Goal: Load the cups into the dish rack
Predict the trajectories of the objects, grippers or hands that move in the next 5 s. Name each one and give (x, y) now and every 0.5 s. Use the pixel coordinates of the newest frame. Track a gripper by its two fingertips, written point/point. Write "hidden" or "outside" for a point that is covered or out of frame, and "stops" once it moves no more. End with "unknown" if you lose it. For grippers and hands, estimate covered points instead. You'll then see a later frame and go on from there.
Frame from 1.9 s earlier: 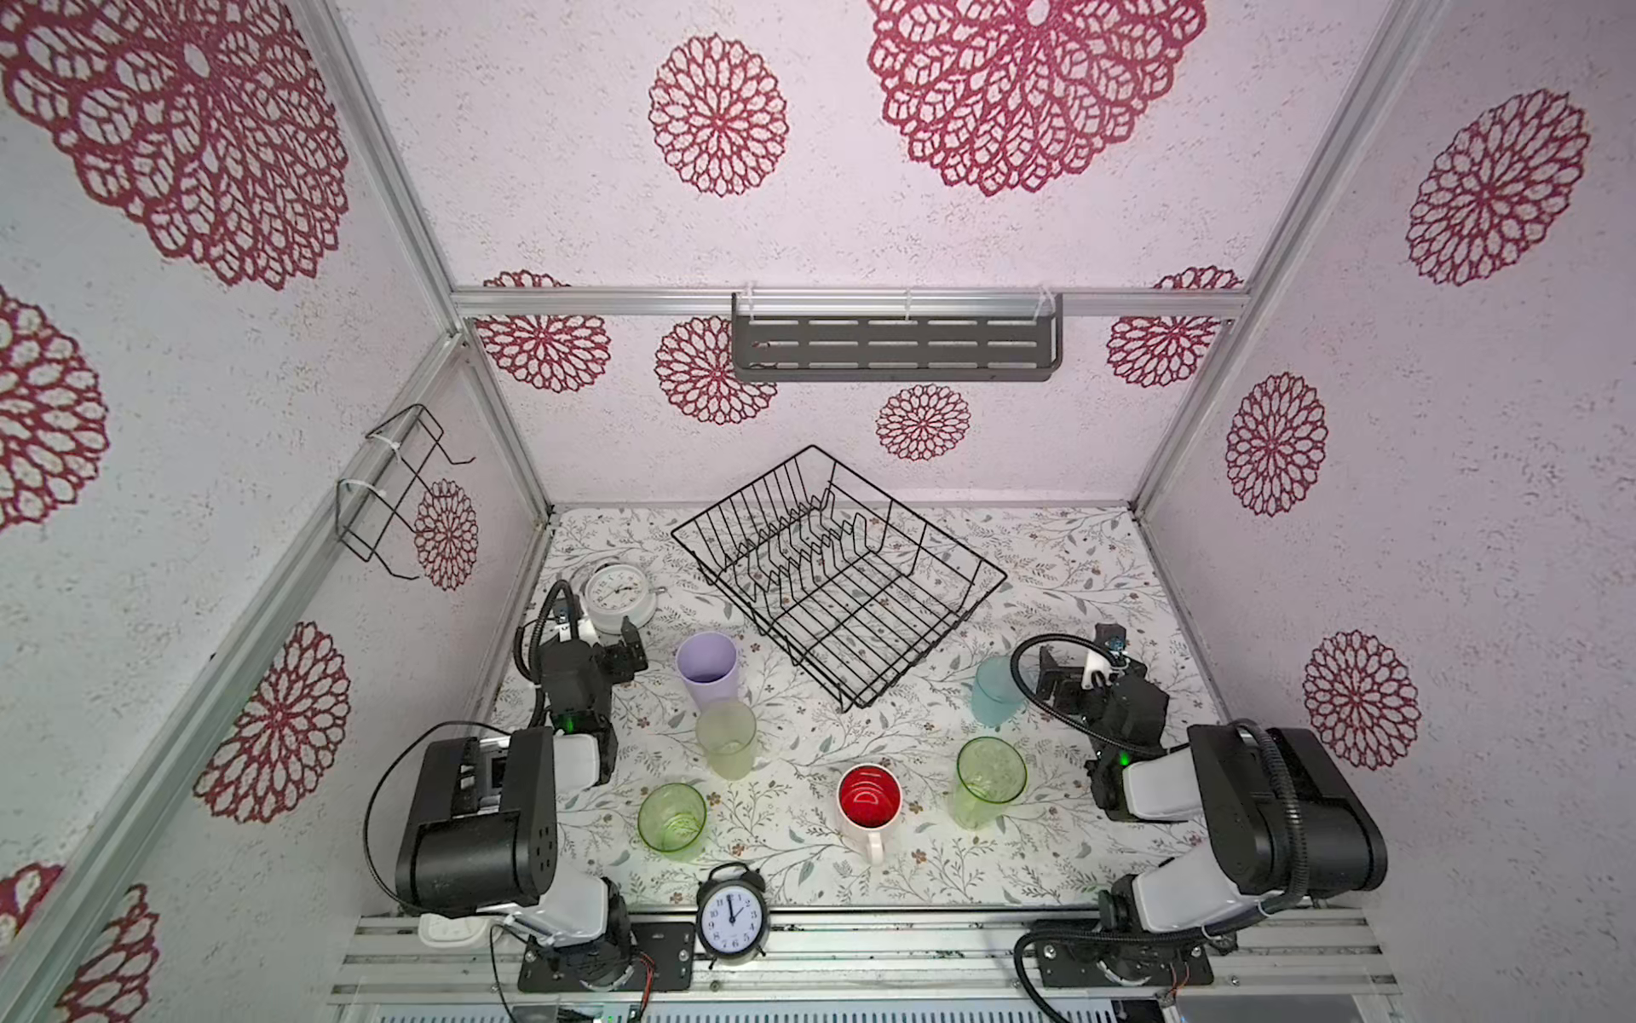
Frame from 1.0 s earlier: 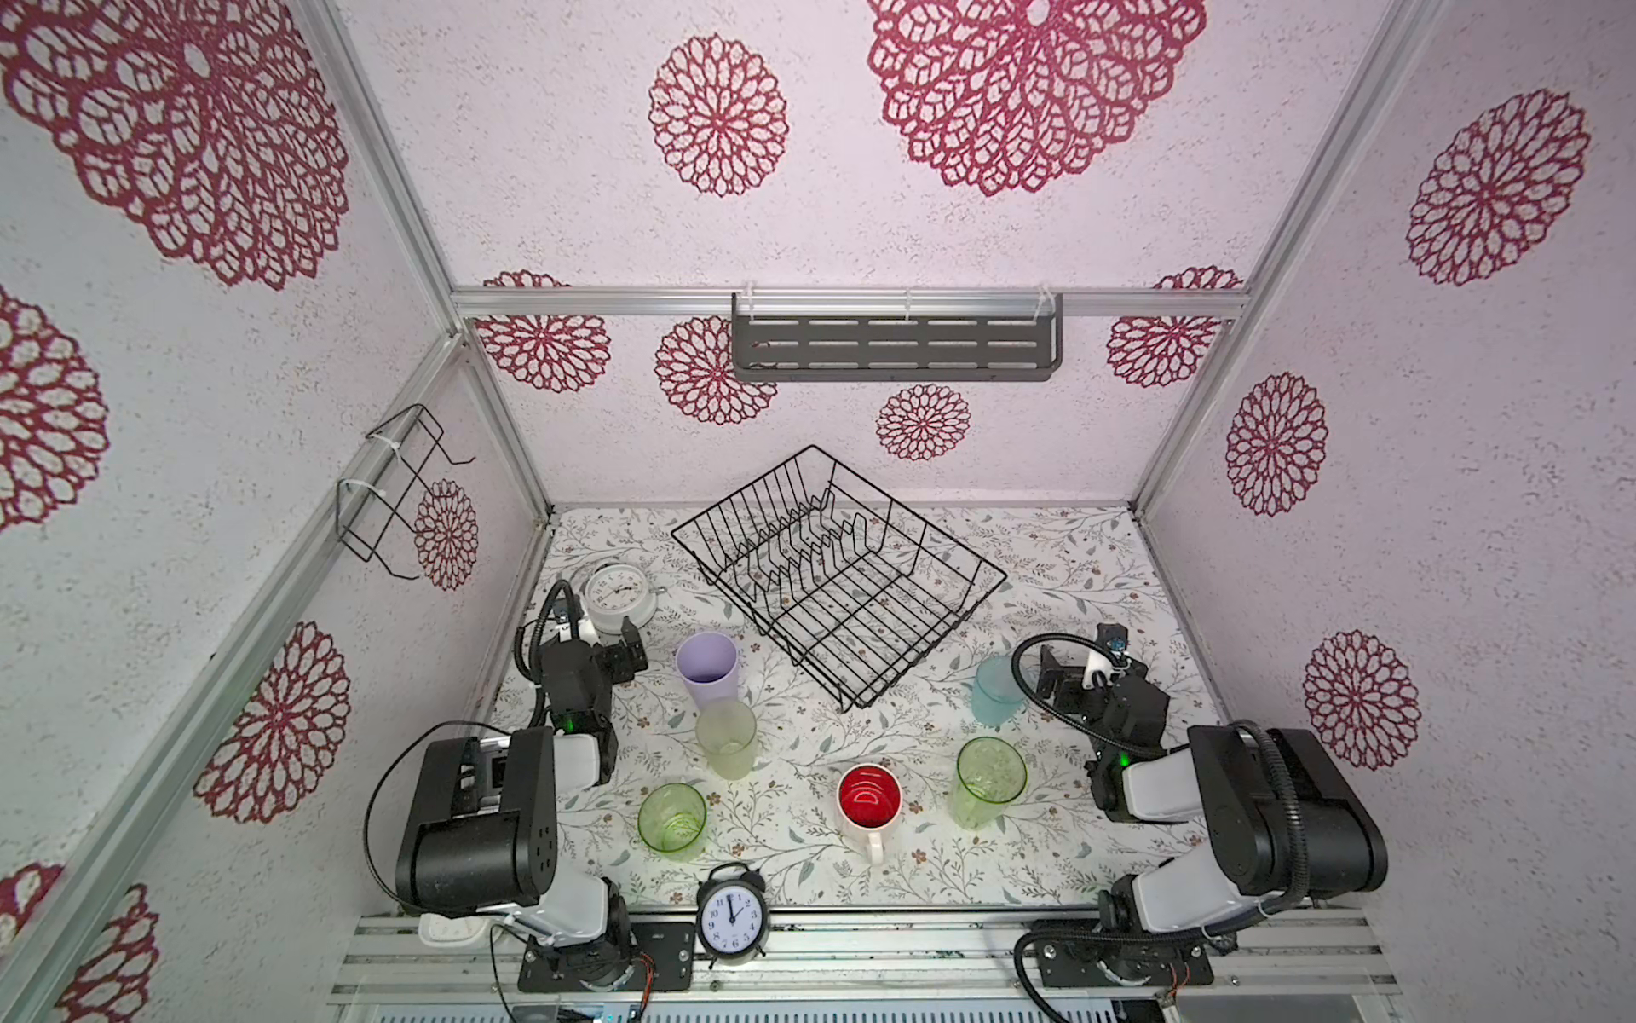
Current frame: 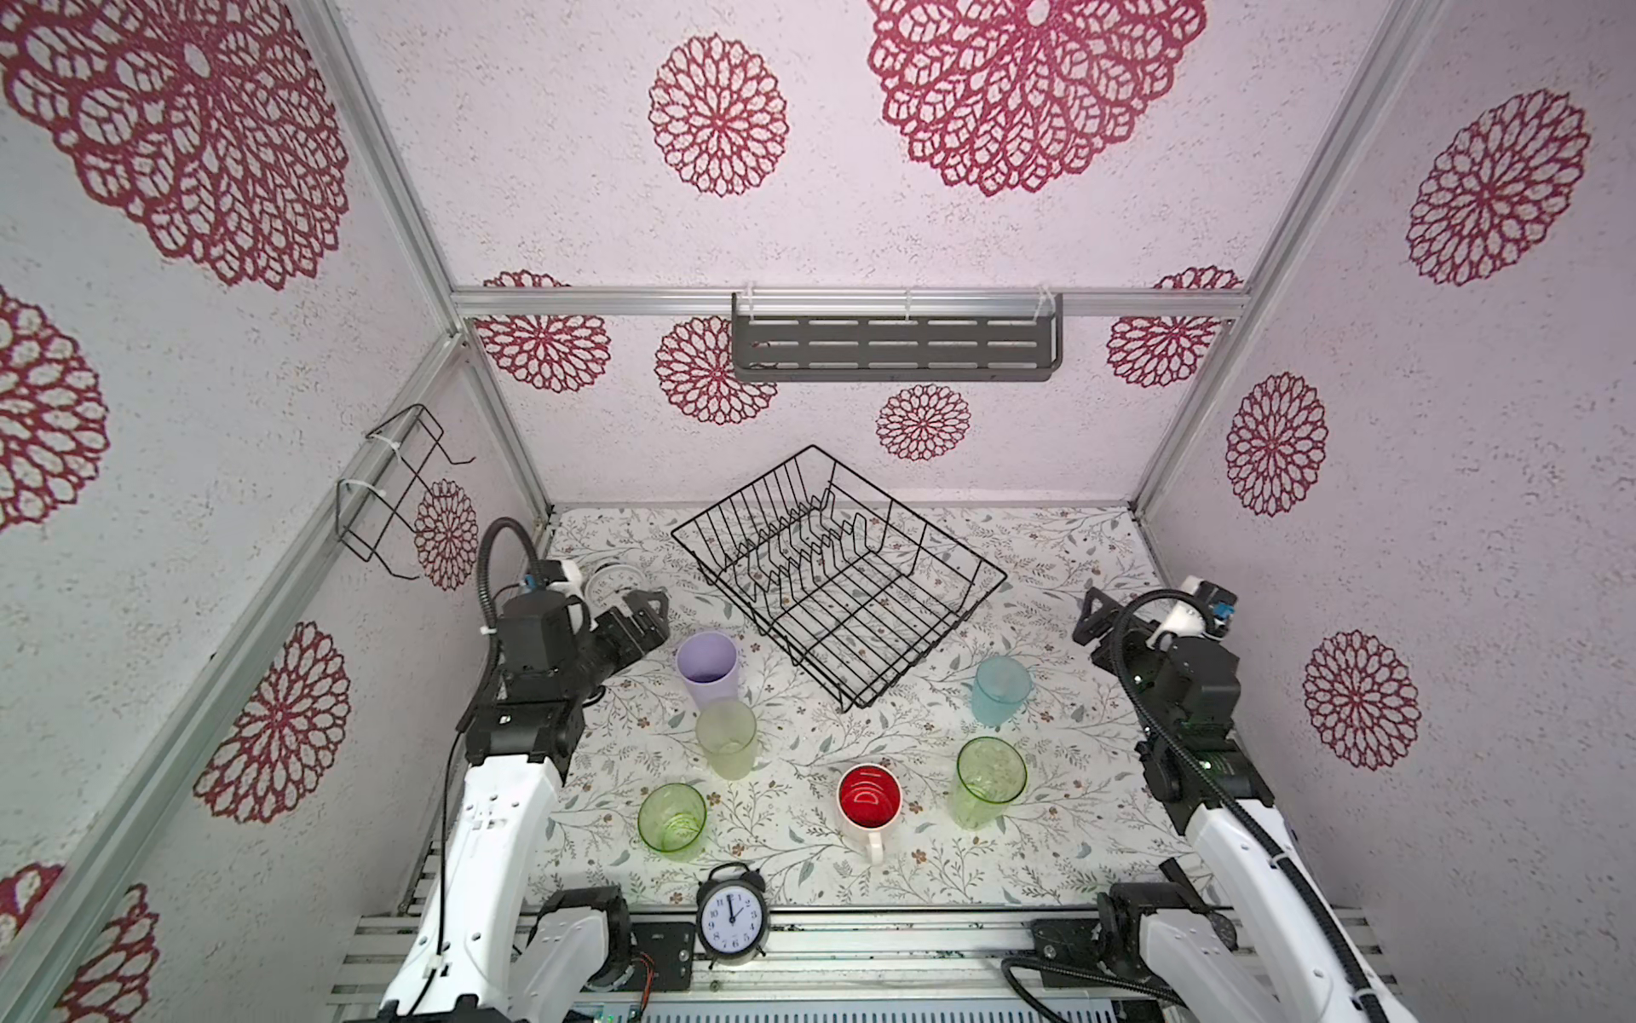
purple cup: (708, 670) (708, 670) (708, 670) (699, 661) (766, 623) (847, 614) (879, 616) (873, 614) (855, 599) (864, 584) (877, 572)
robot's left gripper: (614, 629)/(665, 597) (631, 689)/(694, 659) (662, 693)/(692, 679) (671, 683)/(675, 681) (720, 603)/(723, 602) (828, 614)/(831, 615) (853, 609)/(856, 609) (848, 612)/(856, 612) (743, 614)/(780, 607) (682, 659)/(734, 643) (661, 691)/(719, 671)
robot's right gripper: (1089, 592)/(1146, 623) (1001, 630)/(1059, 648) (993, 614)/(1055, 630) (986, 612)/(1048, 624) (926, 597)/(957, 598) (899, 619)/(896, 624) (885, 609)/(870, 620) (879, 610)/(866, 620) (857, 597)/(863, 606) (856, 574)/(894, 573) (870, 562)/(911, 552)

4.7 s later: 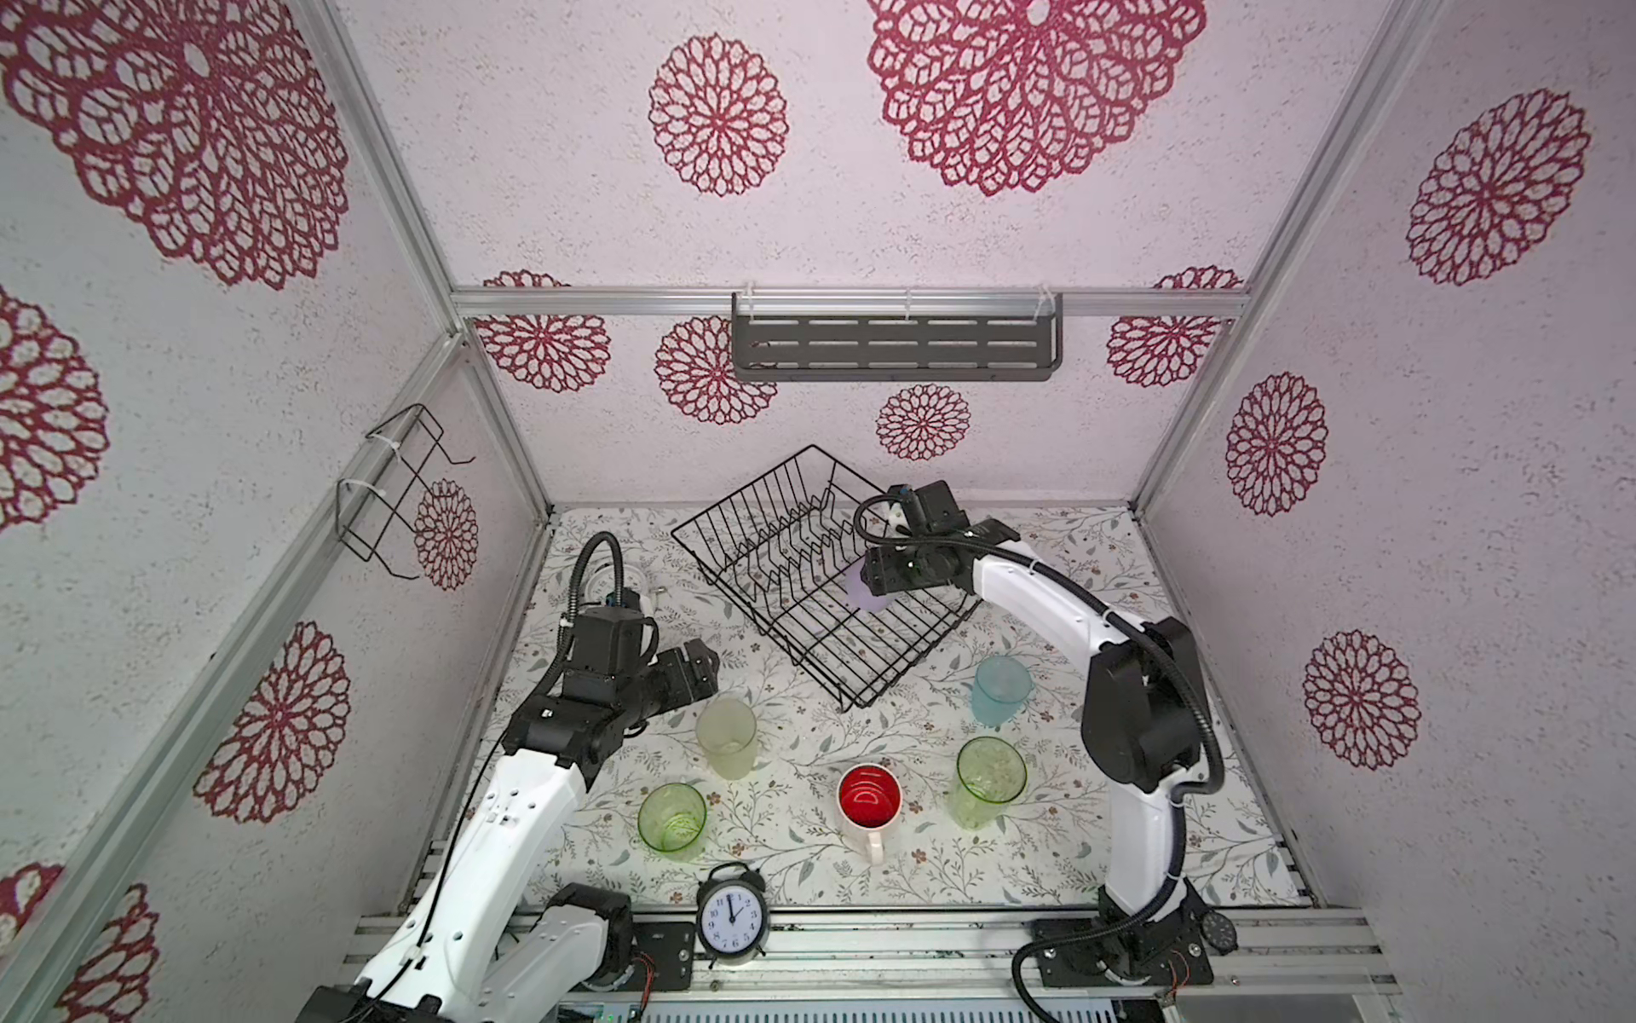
pale yellow-green frosted cup: (729, 737) (729, 737) (729, 737) (729, 737) (731, 730) (736, 717) (796, 652) (833, 622) (841, 617) (843, 621) (854, 599)
robot's left gripper: (660, 679)/(717, 659) (662, 698)/(721, 677) (673, 709)/(729, 688) (686, 725)/(739, 713) (694, 727)/(726, 721) (712, 725)/(717, 724) (766, 655)/(769, 654) (807, 622)/(809, 621) (819, 620)/(820, 619) (819, 623)/(821, 623) (781, 630)/(802, 618)
robot's right gripper: (866, 574)/(907, 568) (868, 560)/(909, 548) (864, 560)/(918, 543) (900, 560)/(962, 547) (943, 613)/(1008, 609) (937, 605)/(999, 605) (911, 597)/(958, 592) (888, 604)/(902, 594) (854, 612)/(837, 617) (845, 608)/(829, 618) (844, 602)/(836, 613)

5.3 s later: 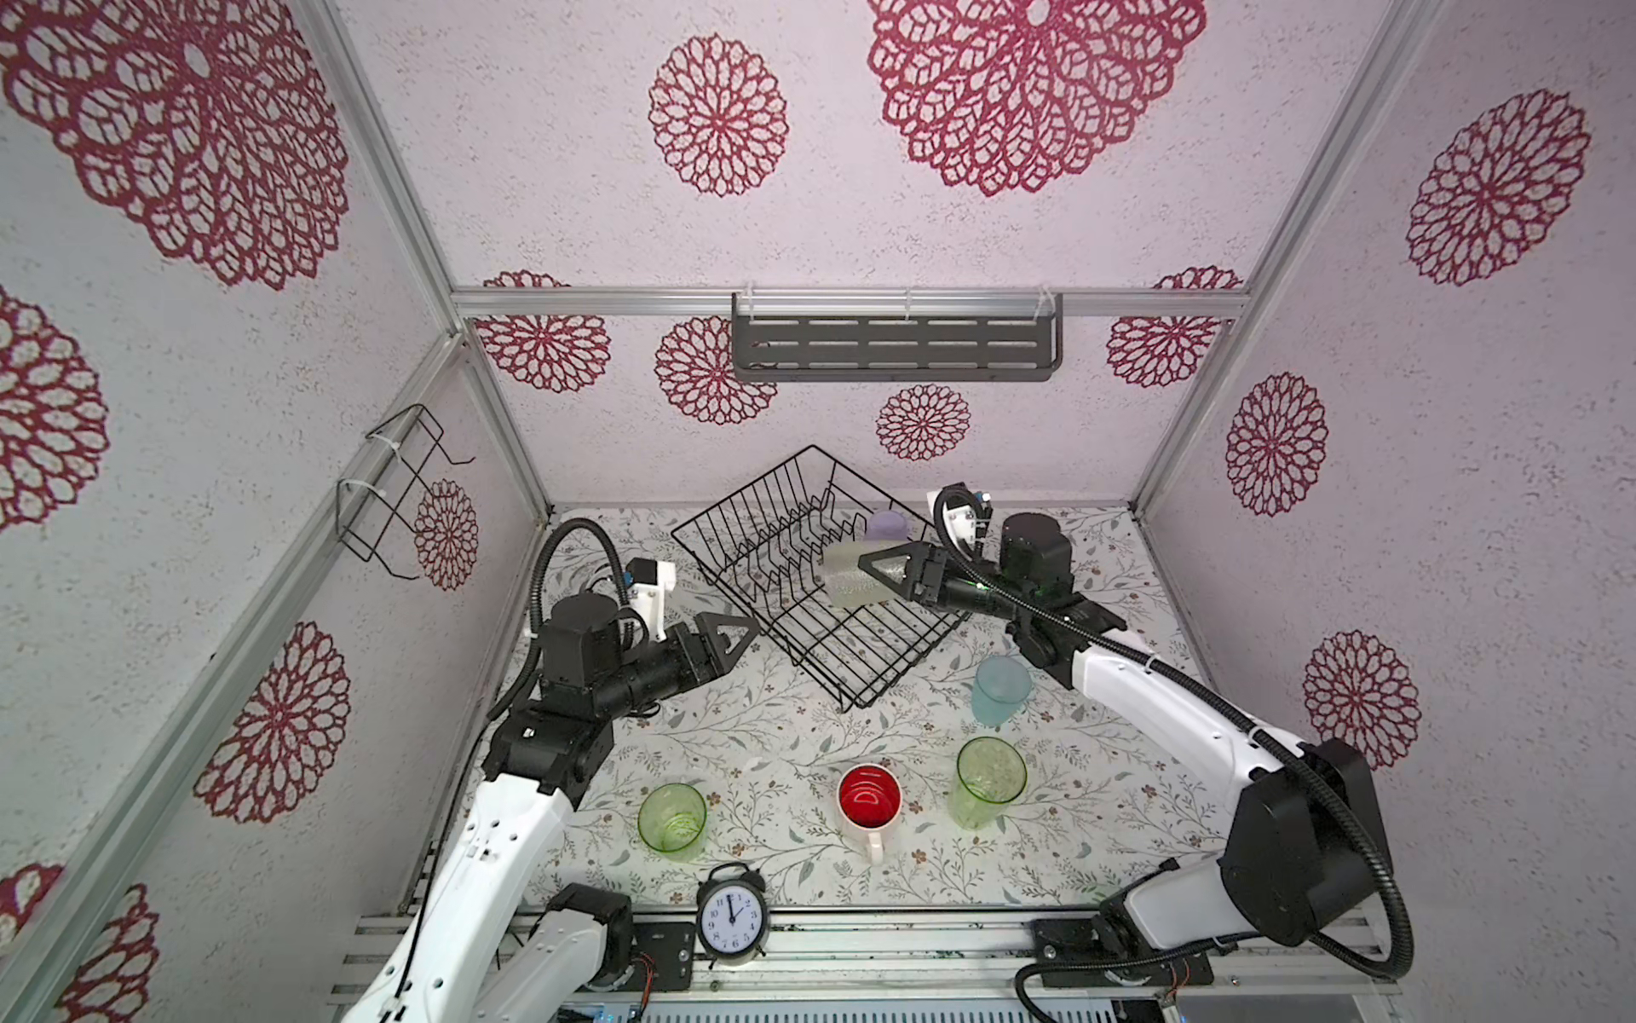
pale yellow-green frosted cup: (869, 570) (910, 575) (929, 583) (936, 590) stops
green translucent cup: (672, 821) (672, 821) (672, 821) (672, 821) (672, 821) (672, 821) (672, 821) (672, 821) (680, 818) (717, 753) (772, 693)
robot's left gripper: (730, 639)/(758, 625) (647, 706)/(703, 680) (631, 718)/(693, 690) (630, 726)/(691, 698) (619, 738)/(682, 707) (617, 770)/(673, 735) (609, 823)/(651, 788) (629, 842)/(662, 818) (651, 839)/(669, 824) (696, 775)/(700, 773) (749, 710)/(753, 708)
robot's right gripper: (860, 563)/(878, 572) (892, 568)/(933, 566) (908, 577)/(951, 569) (920, 593)/(965, 583) (921, 588)/(963, 578) (911, 586)/(967, 574) (916, 563)/(974, 560) (923, 579)/(981, 578) (921, 572)/(979, 571) (938, 579)/(998, 579) (915, 591)/(954, 603)

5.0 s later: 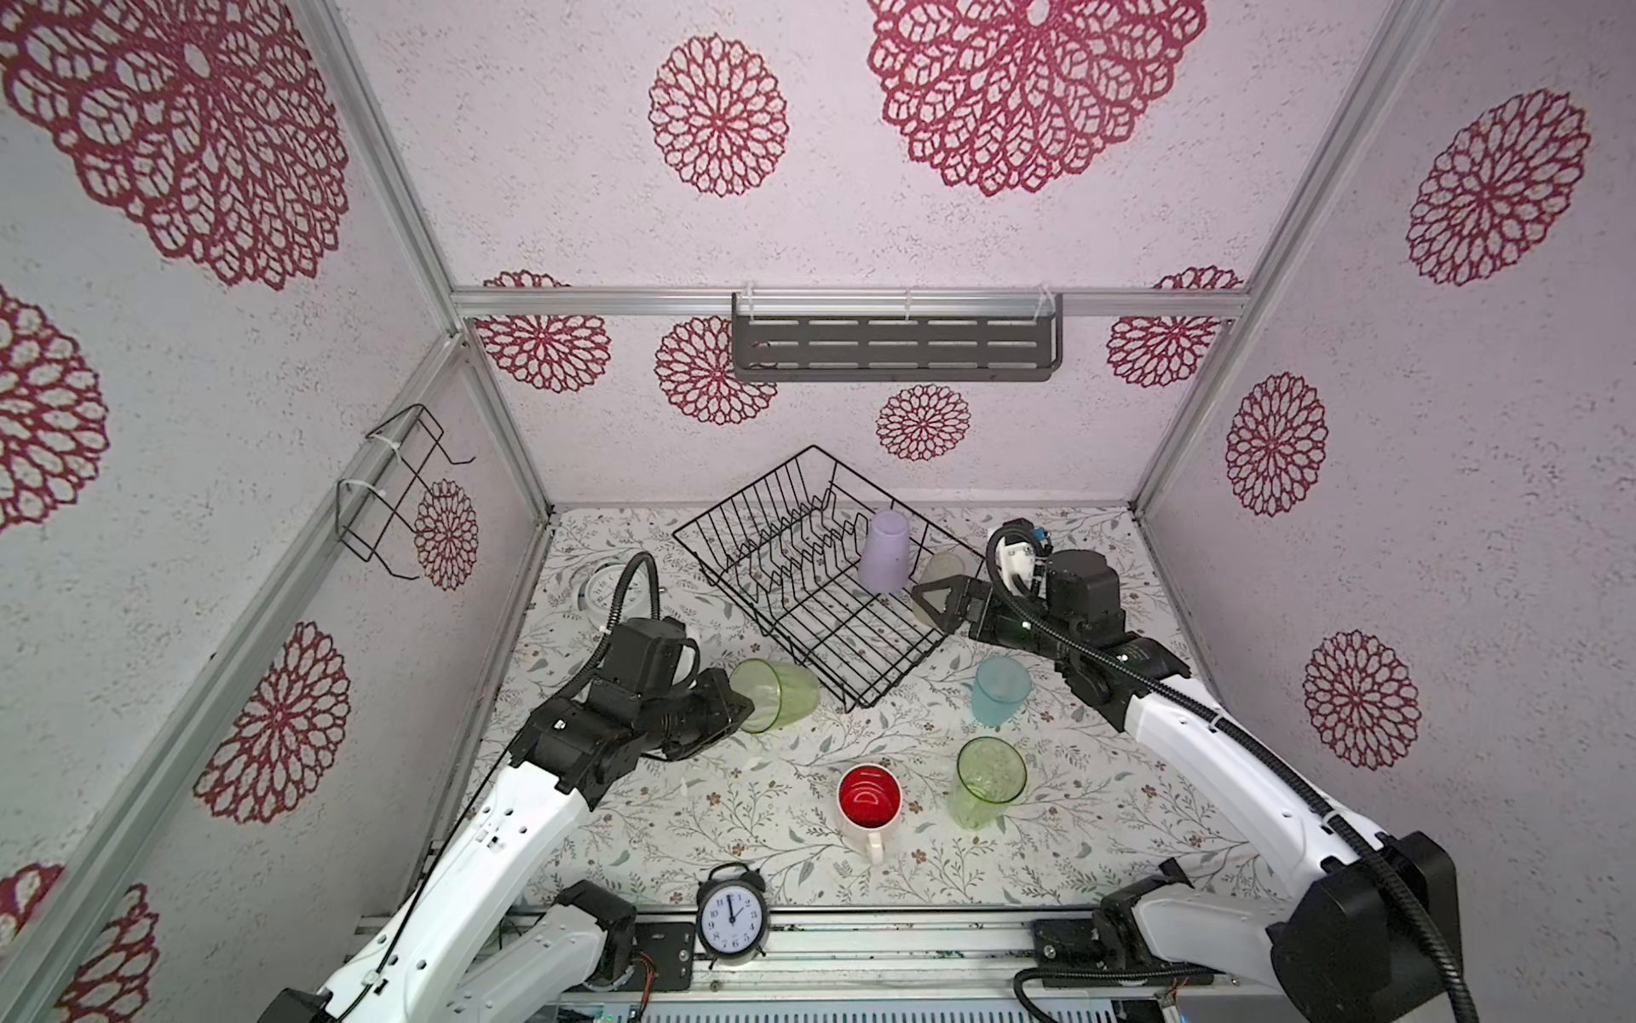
green translucent cup: (772, 693) (836, 604) (859, 588) (872, 590) (877, 598) (877, 604) (879, 599) (875, 605) (872, 586) (864, 581) (856, 585)
robot's left gripper: (749, 710)/(753, 708) (814, 618)/(816, 616) (841, 603)/(843, 601) (857, 608)/(859, 605) (862, 614)/(864, 611) (864, 619)/(866, 616) (866, 616)/(868, 614) (862, 617)/(872, 606) (791, 641)/(809, 620) (713, 690)/(751, 666) (703, 712)/(745, 688)
robot's right gripper: (915, 591)/(954, 603) (897, 584)/(894, 609) (912, 566)/(877, 599) (886, 585)/(858, 615) (884, 582)/(862, 607) (881, 581)/(864, 601) (886, 579)/(865, 602) (884, 582)/(866, 604) (859, 576)/(872, 590) (846, 573)/(885, 574) (827, 595)/(869, 577)

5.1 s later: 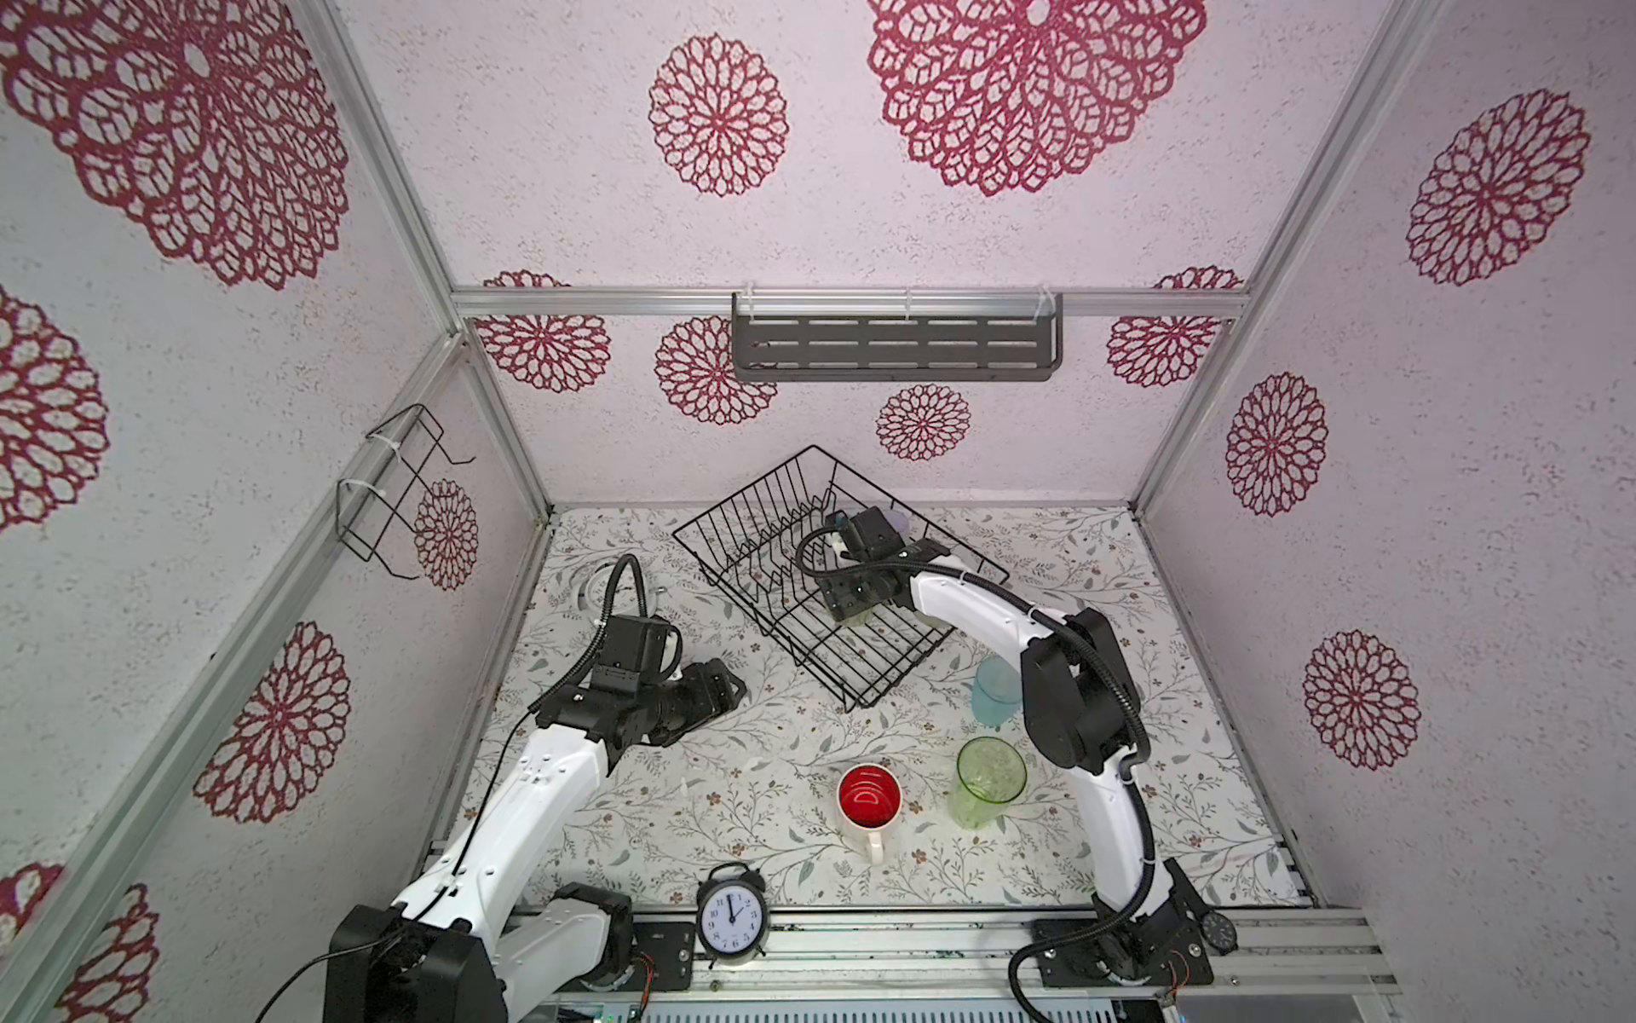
teal translucent cup: (999, 688) (999, 688) (999, 688) (999, 688) (999, 688) (999, 688) (999, 688) (994, 683) (1017, 650) (964, 593) (892, 616)
robot's left gripper: (703, 713)/(744, 689) (700, 712)/(742, 688) (698, 712)/(739, 687) (697, 718)/(738, 693) (736, 702)/(771, 687) (796, 718)/(839, 717) (803, 679)/(849, 680) (785, 690)/(832, 691) (789, 683)/(834, 685) (810, 658)/(849, 664) (831, 630)/(849, 636)
robot's right gripper: (830, 597)/(871, 578) (823, 585)/(862, 564) (824, 585)/(867, 562) (822, 575)/(869, 552) (873, 594)/(934, 571) (999, 630)/(1064, 645) (1009, 663)/(1062, 685) (1018, 691)/(1023, 693) (1042, 655)/(1046, 657) (991, 598)/(994, 599) (918, 609)/(919, 609)

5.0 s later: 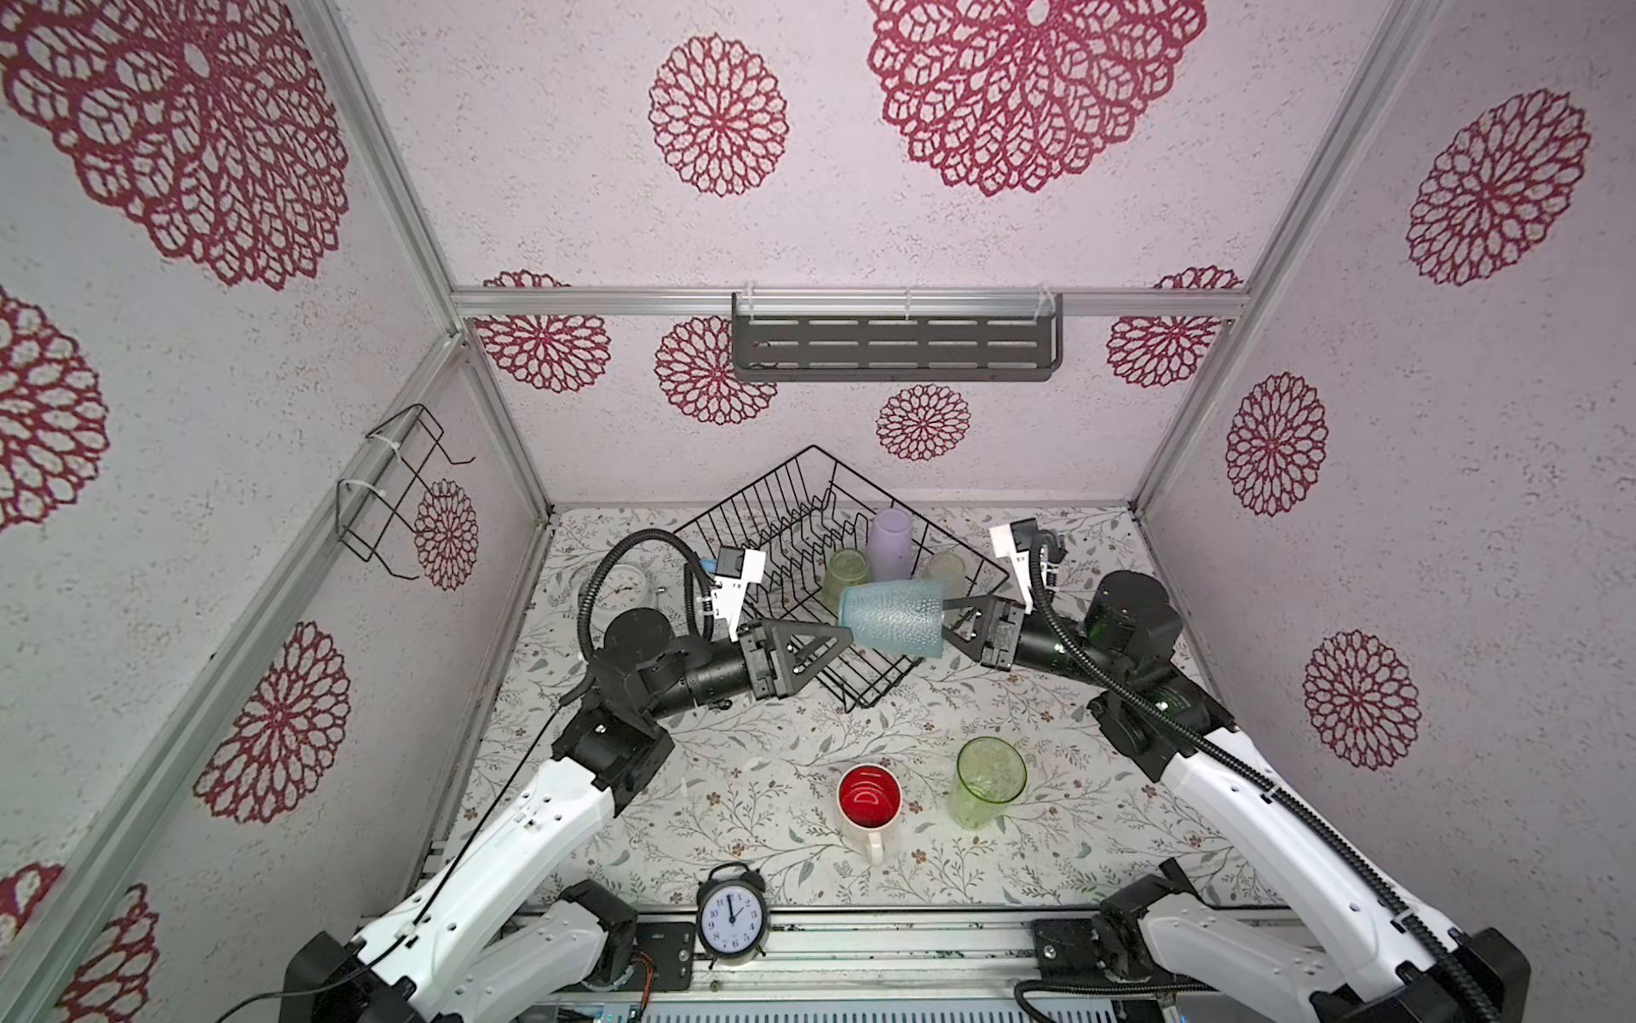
teal translucent cup: (892, 616) (868, 633) (858, 642) (853, 644) (847, 643) (837, 633) (807, 611) stops
robot's left gripper: (831, 630)/(849, 636) (853, 634)/(859, 643) (860, 639)/(864, 645) (861, 640)/(866, 644) (860, 641)/(867, 641) (838, 635)/(852, 630) (783, 611)/(825, 602) (780, 616)/(829, 613) stops
robot's right gripper: (918, 609)/(919, 609) (887, 629)/(888, 629) (876, 634)/(877, 634) (869, 639)/(870, 638) (865, 639)/(865, 638) (863, 635)/(876, 633) (923, 620)/(960, 624) (976, 613)/(1024, 620) stops

